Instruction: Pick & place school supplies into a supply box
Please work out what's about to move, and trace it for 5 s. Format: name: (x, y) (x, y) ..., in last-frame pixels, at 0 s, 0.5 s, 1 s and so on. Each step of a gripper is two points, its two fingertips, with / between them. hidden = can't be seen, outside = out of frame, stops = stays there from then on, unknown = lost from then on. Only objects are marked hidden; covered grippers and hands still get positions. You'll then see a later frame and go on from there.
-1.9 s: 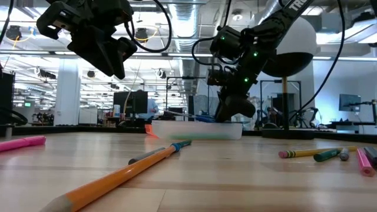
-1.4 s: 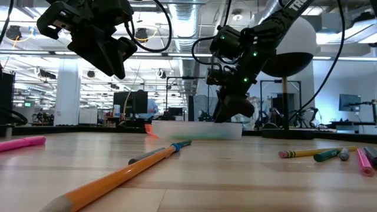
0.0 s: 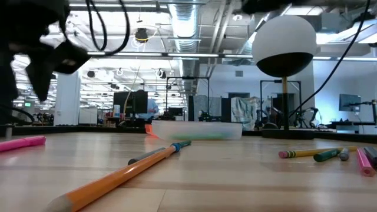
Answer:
pink pen: (13, 144) (13, 144) (13, 144) (18, 145) (30, 146) (41, 145) (42, 145) (42, 145) (48, 145) (51, 145) (51, 145)
robot's left gripper: (42, 100)/(17, 98) (38, 119)/(12, 120) (37, 121)/(8, 124) (31, 137)/(1, 142) (49, 141)/(23, 146) (55, 138)/(30, 144) (58, 133)/(33, 138) (72, 125)/(50, 131) (66, 139)/(41, 146) (69, 150)/(46, 157) (64, 153)/(42, 159)
robot's right gripper: (258, 8)/(244, 13) outside outside outside outside outside outside outside outside stops

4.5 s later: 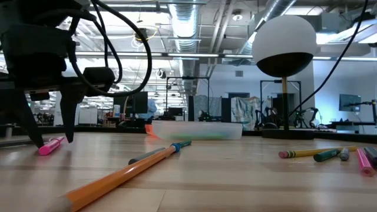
pink pen: (51, 145) (51, 145) (51, 146) (55, 145) (68, 144) (91, 135) (143, 104) (182, 88) (186, 113) (185, 134) (185, 134)
robot's left gripper: (69, 150)/(46, 157) (64, 153)/(42, 159) (60, 149)/(38, 154) (51, 153)/(46, 154) (68, 149)/(64, 150) (93, 138)/(90, 139) (141, 106)/(140, 107) (182, 90)/(182, 90) (186, 115)/(186, 116) (188, 112)/(188, 113) (168, 107)/(165, 108)
robot's right gripper: outside outside outside outside outside outside outside outside outside outside/(256, 0) (289, 63)/(274, 67)

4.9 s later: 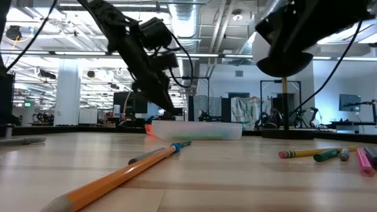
yellow pencil: (319, 151) (319, 151) (319, 151) (319, 151) (315, 151) (311, 149) (307, 148) (303, 147) (299, 147) (274, 136) (246, 112)
robot's left gripper: (174, 110)/(173, 111) (145, 103)/(137, 101) (128, 108)/(119, 105) (127, 108)/(118, 105) (125, 109)/(116, 106) (125, 109)/(116, 106) (126, 109)/(117, 105) (126, 109)/(117, 105) (130, 112)/(123, 111) (125, 113)/(120, 115) (112, 114)/(107, 116)
robot's right gripper: (285, 55)/(271, 61) (299, 108)/(286, 108) (311, 133)/(297, 132) (316, 147)/(299, 144) (316, 160)/(304, 157) (316, 159)/(309, 157) (308, 157)/(308, 157) (306, 156)/(306, 156) (291, 148)/(291, 148) (272, 139)/(272, 139) (241, 112)/(241, 112)

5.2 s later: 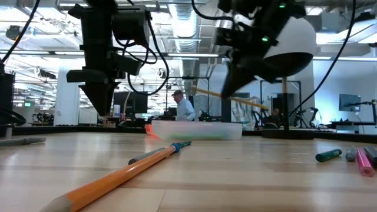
yellow pencil: (230, 98) (214, 93) (205, 106) (205, 111) (205, 126) (204, 134) stops
robot's left gripper: (107, 113)/(103, 116) (89, 116)/(85, 122) (87, 115)/(83, 121) (88, 114)/(83, 121) (88, 115)/(83, 121) (67, 119)/(60, 123) (37, 112)/(26, 112) (2, 119)/outside outside outside outside
robot's right gripper: (224, 98)/(224, 98) (207, 89)/(207, 89) (200, 101)/(200, 101) (201, 109)/(201, 109) (200, 106)/(202, 104) (224, 60)/(223, 60) (263, 62)/(258, 63) (264, 41)/(259, 43) (264, 8)/(259, 14) (258, 14)/(255, 18) (256, 14)/(253, 18)

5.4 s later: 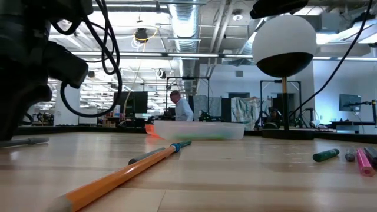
gray pen: (14, 143) (21, 144) (30, 144) (43, 144) (51, 144) (51, 144) (53, 144) (58, 143) (63, 143) (105, 120) (162, 92)
robot's left gripper: outside (17, 142)/(11, 140) (34, 140)/(30, 138) (33, 147)/(30, 147) (39, 152)/(26, 154) (51, 150)/(33, 154) (54, 152)/(49, 152) (58, 151)/(55, 152) (69, 150)/(68, 150) (103, 128)/(103, 128) (168, 87)/(168, 87)
robot's right gripper: (255, 11)/(252, 16) (249, 25)/(246, 28) (246, 23)/(243, 27) (245, 21)/(242, 25) (244, 20)/(242, 24) (245, 20)/(242, 24) (253, 29)/(248, 33) (259, 61)/(253, 59) (254, 76)/(250, 73) stops

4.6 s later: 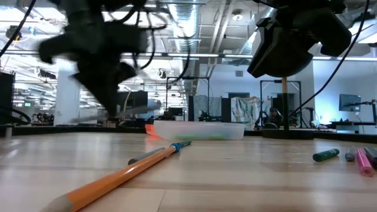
gray pen: (115, 114) (174, 86) (187, 102) (191, 118) (191, 133) stops
green crayon: (326, 155) (326, 155) (326, 155) (326, 155) (326, 155) (326, 155) (326, 155) (327, 154) (325, 153) (310, 150) (271, 135)
gray crayon: (350, 155) (350, 155) (350, 155) (350, 155) (350, 155) (350, 155) (350, 155) (350, 156) (356, 156) stops
robot's left gripper: (115, 117)/(115, 117) (174, 88)/(174, 88) (193, 106)/(193, 106) (191, 110)/(191, 110) (184, 106)/(184, 107) (139, 114)/(131, 111) (83, 121)/(68, 119) (72, 102)/(61, 101) (77, 92)/(68, 91) (84, 90)/(76, 89) (87, 88)/(80, 88)
robot's right gripper: (254, 76)/(250, 72) (257, 78)/(252, 75) (258, 80)/(254, 76) (258, 79)/(254, 76) (270, 86)/(265, 84) (331, 90)/(311, 93) (327, 119)/(308, 118) (325, 142)/(307, 139) (324, 165)/(312, 161) (306, 159)/(305, 159) (264, 138)/(264, 138)

